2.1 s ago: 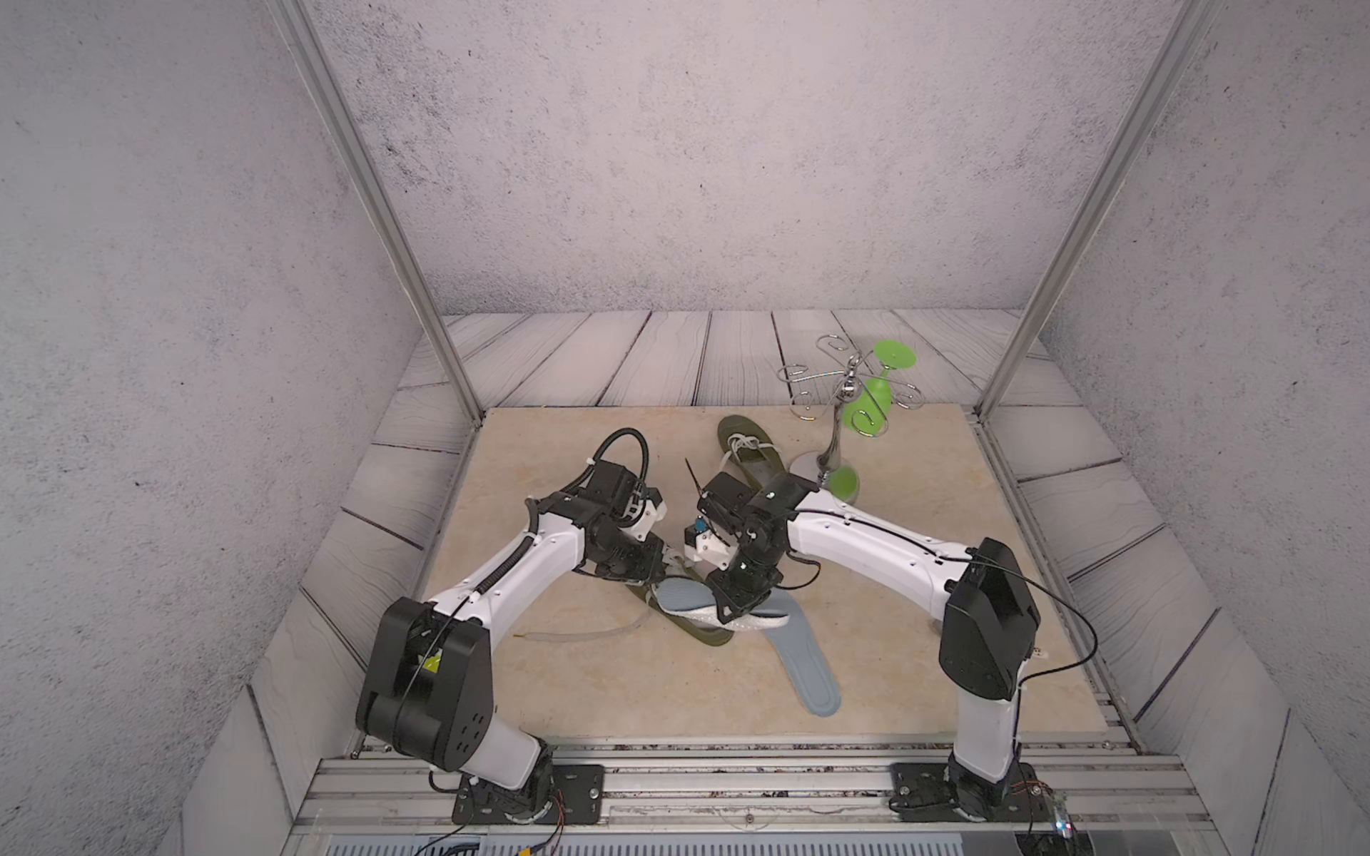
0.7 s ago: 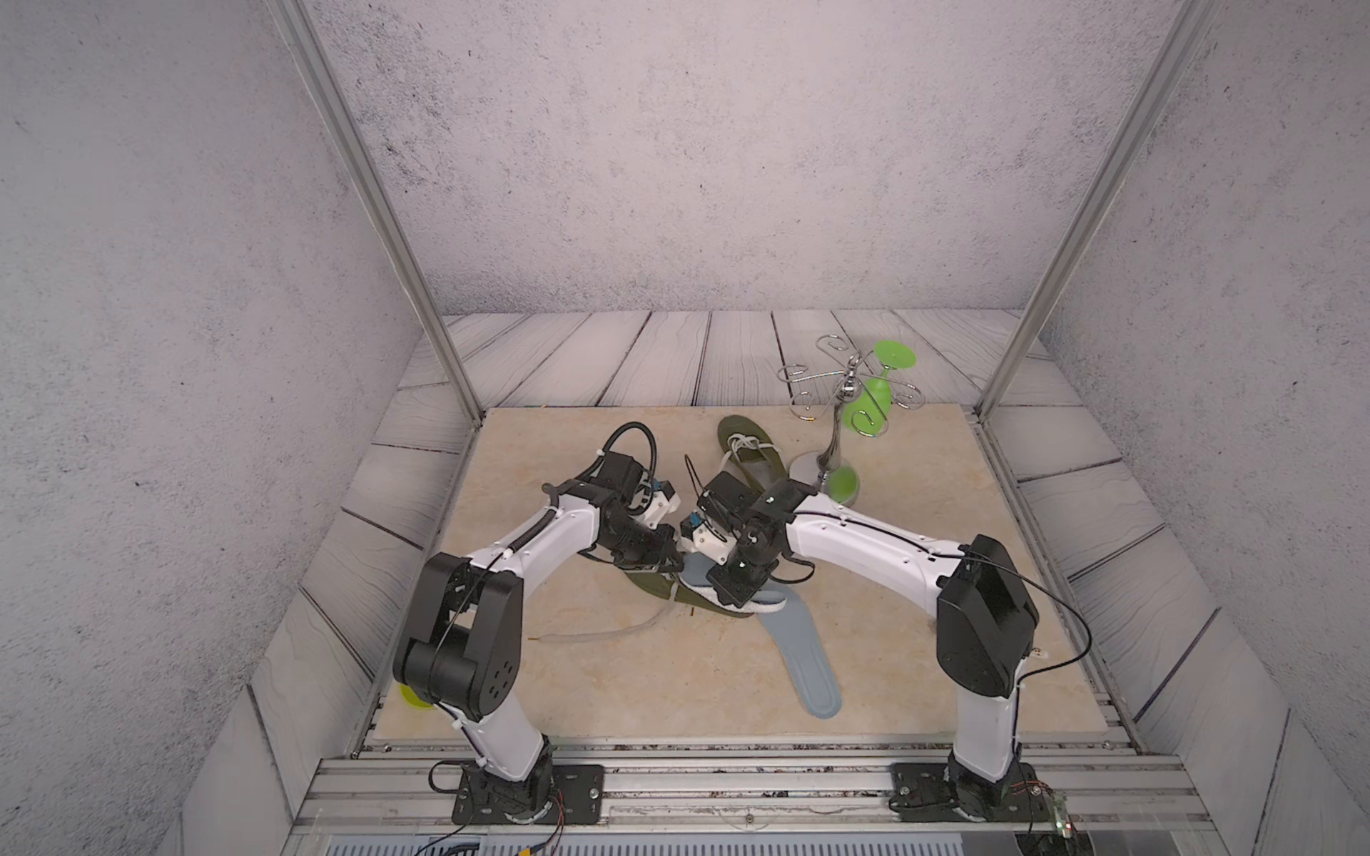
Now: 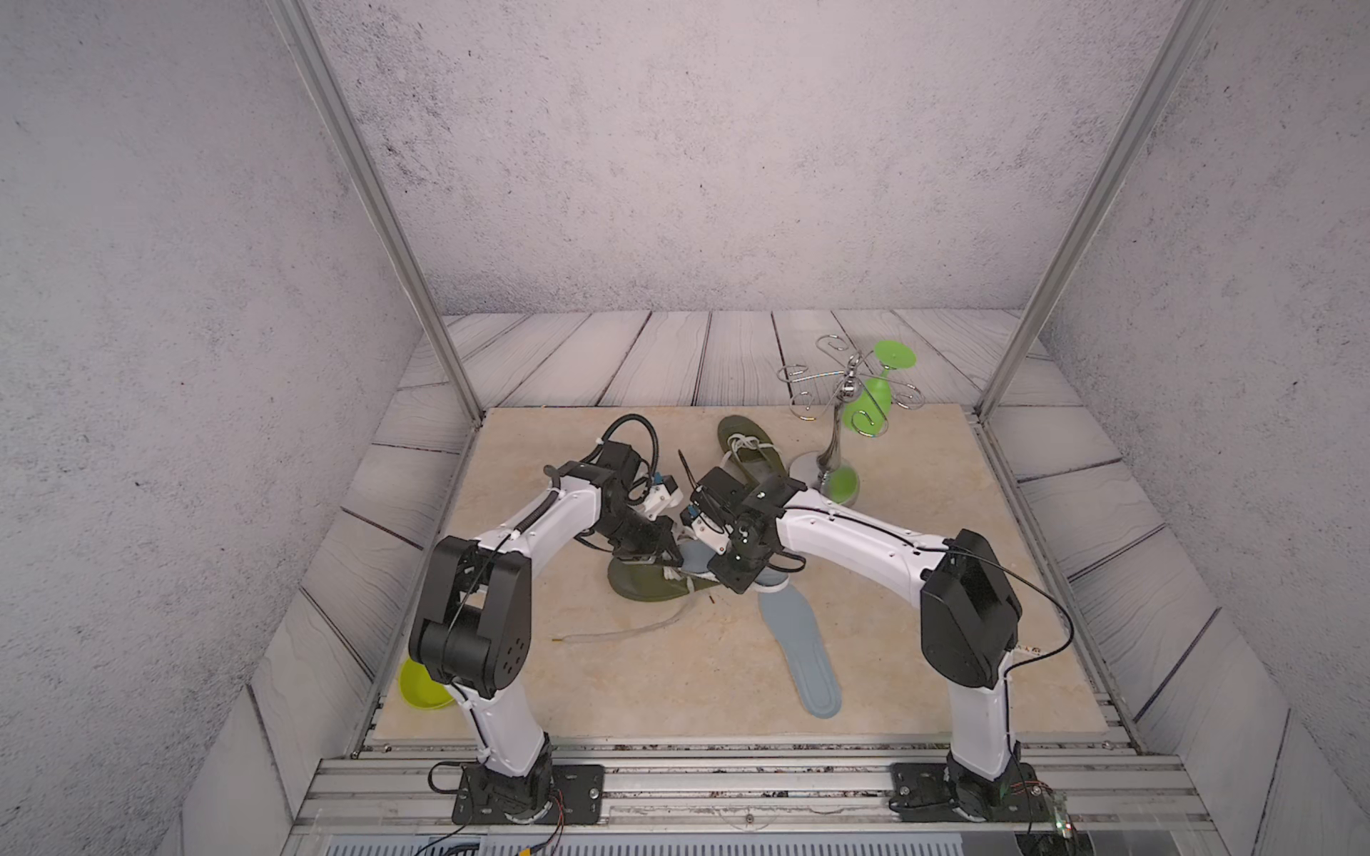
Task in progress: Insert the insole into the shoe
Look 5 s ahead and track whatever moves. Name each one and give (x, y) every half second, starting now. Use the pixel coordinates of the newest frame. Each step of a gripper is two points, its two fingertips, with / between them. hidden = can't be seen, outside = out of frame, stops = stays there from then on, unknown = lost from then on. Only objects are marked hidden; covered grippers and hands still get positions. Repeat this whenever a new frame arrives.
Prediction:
olive green shoe: (681, 574) (672, 576) (671, 563) (670, 561) (672, 550) (661, 548) (672, 591) (688, 594) stops
blue-grey insole: (726, 569) (723, 569) (714, 559) (713, 553) (726, 546) (764, 535) (766, 539) (775, 577) (772, 594) (758, 600) (747, 606)
robot's left gripper: (681, 564)/(681, 564) (679, 570)/(679, 570) (666, 559)/(667, 559) (667, 550)/(668, 550) (656, 539)/(657, 539) (656, 540)/(656, 540) (661, 575)/(661, 575) (674, 580)/(675, 580) stops
robot's right gripper: (731, 578)/(735, 573) (727, 583)/(731, 579) (717, 570)/(720, 566) (714, 562)/(717, 558) (729, 557)/(732, 554) (763, 551)/(766, 547) (766, 553)/(769, 550) (775, 597)/(779, 594) (771, 612)/(774, 609) (759, 624)/(762, 621) (746, 623)/(749, 620)

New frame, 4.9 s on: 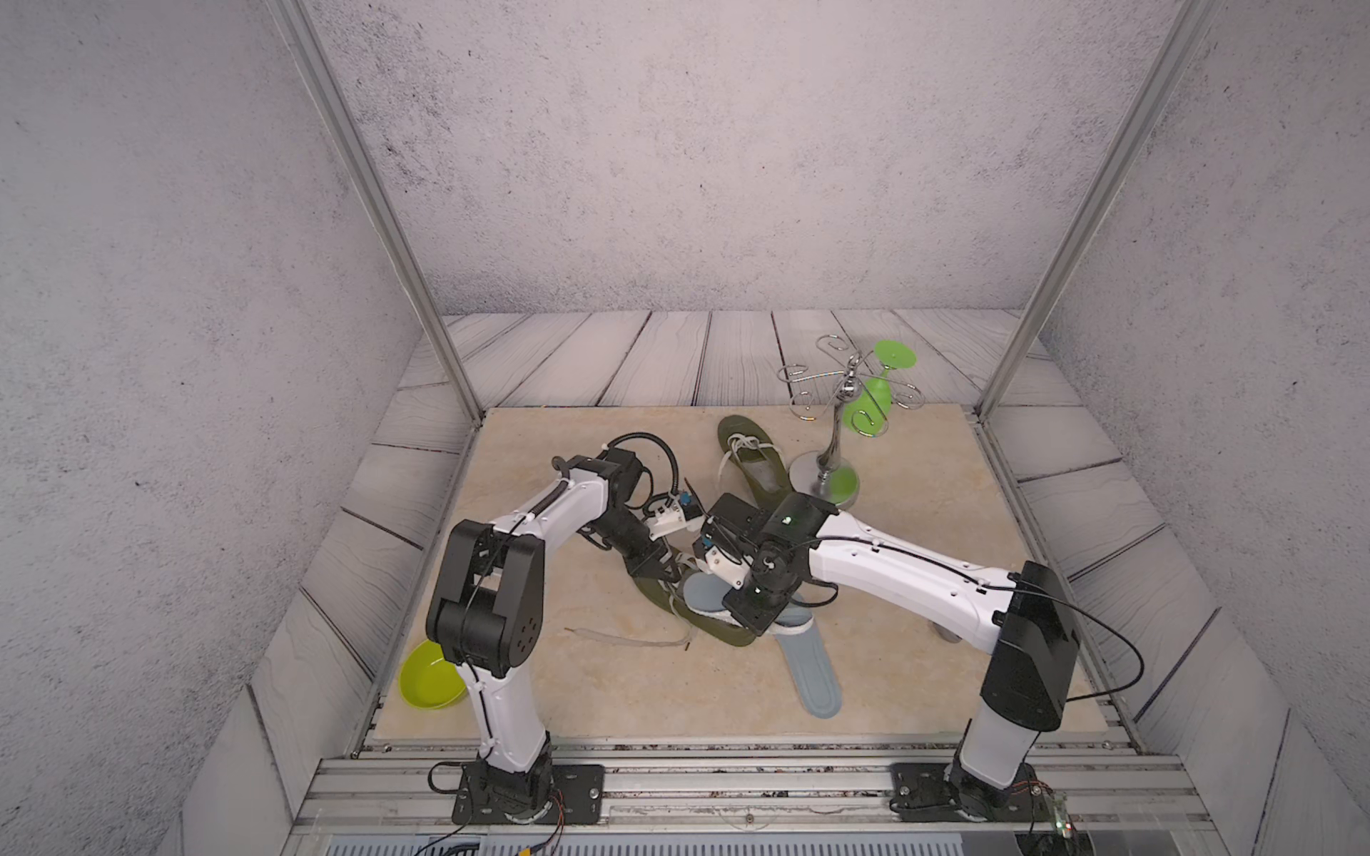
blue-grey insole: (747, 606) (749, 609) (744, 607) (738, 600) (734, 593) (729, 589) (721, 585) (714, 581) (708, 575) stops
robot's right gripper: (747, 621)/(750, 618) (750, 640)/(753, 637) (737, 619)/(740, 617) (743, 623)/(747, 620) (733, 604)/(737, 601) (732, 604)/(734, 600) (732, 596)/(734, 593) (728, 592)/(730, 589) (725, 588)/(727, 584) (714, 582)/(716, 579) (708, 586)/(711, 583)

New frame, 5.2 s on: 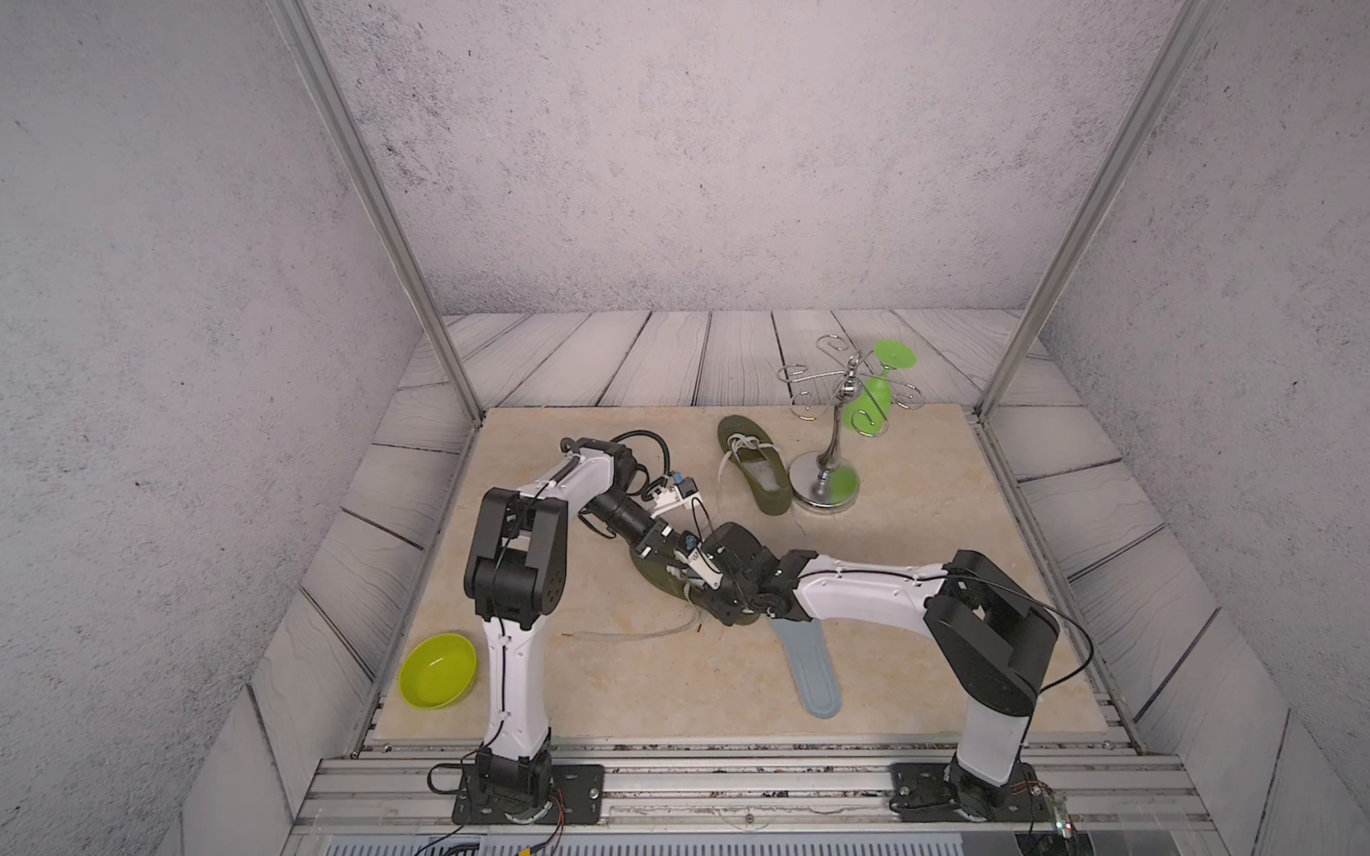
robot's right gripper: (705, 590)/(708, 587) (695, 585)/(698, 582) (687, 584)/(696, 572) (686, 579)/(701, 559) (713, 590)/(732, 567) (737, 600)/(752, 578) (730, 605)/(743, 583) (734, 599)/(737, 594) (725, 591)/(726, 590) (717, 604)/(727, 586) (715, 581)/(735, 556)

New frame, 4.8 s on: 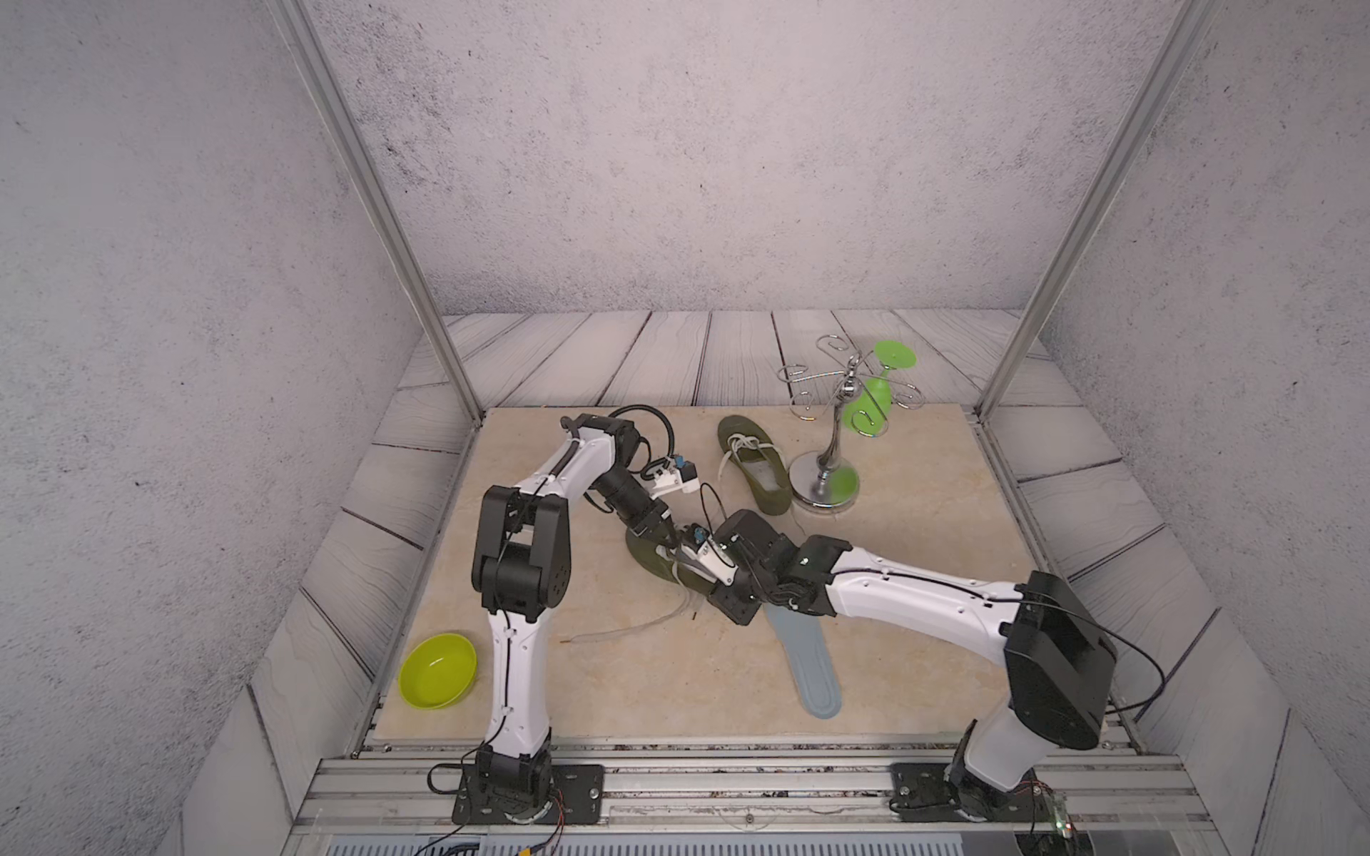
olive green shoe: (685, 565) (668, 556) (655, 538) (642, 520) (634, 511) (630, 505) (631, 505) (631, 505) (631, 507) (633, 513) (636, 518)
blue-grey insole: (687, 559) (674, 554) (657, 534) (640, 514) (632, 506) (627, 501) (629, 501) (629, 501) (629, 503) stops
robot's left gripper: (675, 547)/(675, 547) (660, 545)/(660, 546) (641, 518)/(642, 518) (629, 501)/(630, 503) (597, 448)/(627, 483) (572, 482)/(610, 482) (605, 502)/(615, 498) (602, 498)/(610, 495) (608, 500)/(609, 499) (612, 508)/(612, 508) (616, 509)/(616, 508)
robot's right gripper: (711, 599)/(729, 574) (725, 588)/(746, 563) (719, 584)/(740, 558) (715, 581)/(733, 557) (711, 577)/(730, 553) (691, 546)/(711, 523) (662, 529)/(684, 509) (663, 531)/(684, 511) (660, 532)/(682, 511) (636, 539)/(655, 521) (635, 551)/(652, 534)

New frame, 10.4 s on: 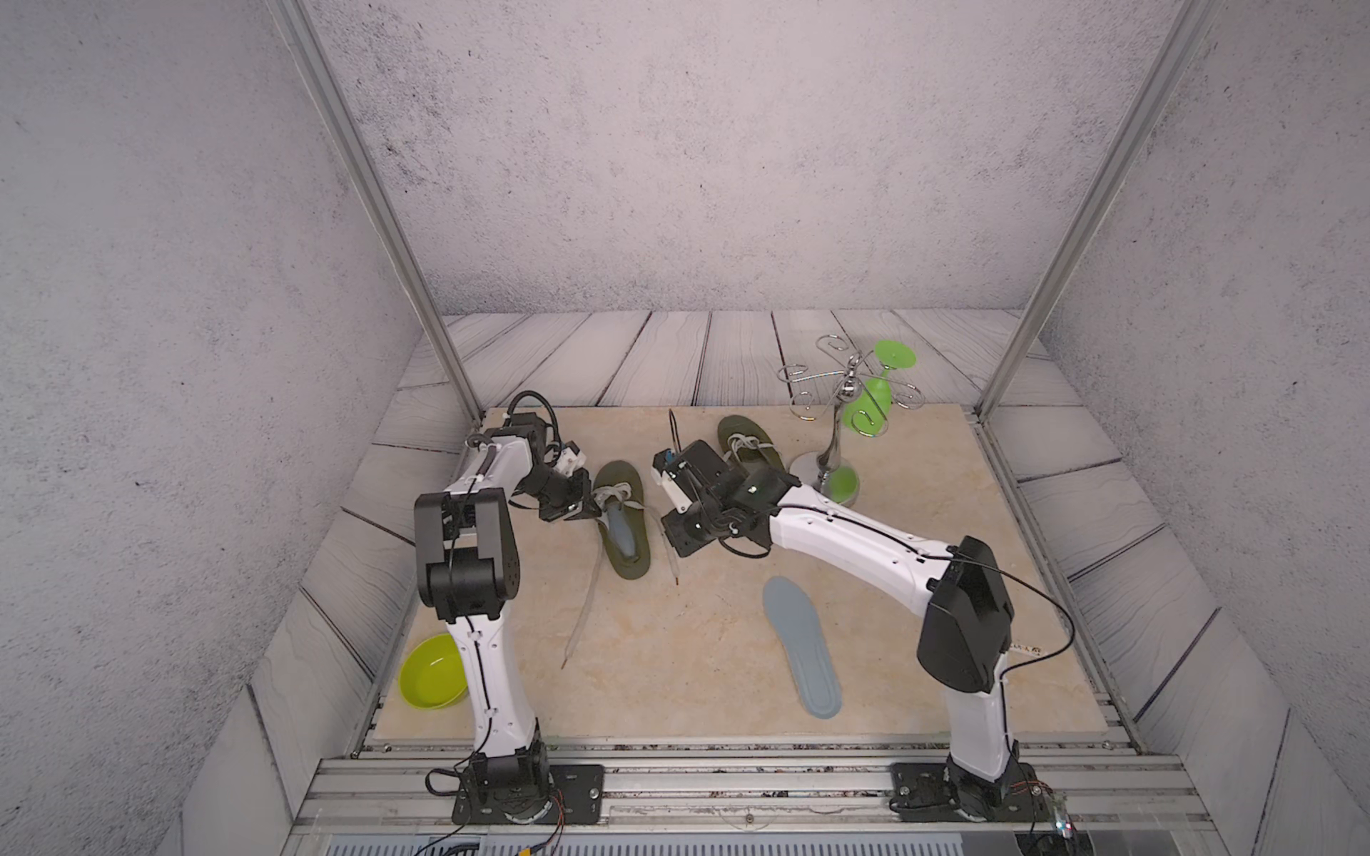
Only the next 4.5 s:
robot's left gripper: (599, 515)/(599, 515) (593, 492)/(593, 492) (563, 492)/(603, 479) (556, 493)/(598, 479) (581, 480)/(590, 476) (599, 478)/(599, 478) (602, 470)/(602, 469) (614, 475)/(615, 474) (613, 491)/(614, 491) (609, 471)/(609, 471)
robot's right gripper: (672, 532)/(677, 529) (723, 557)/(728, 553) (741, 553)/(747, 548) (758, 521)/(767, 515) stops

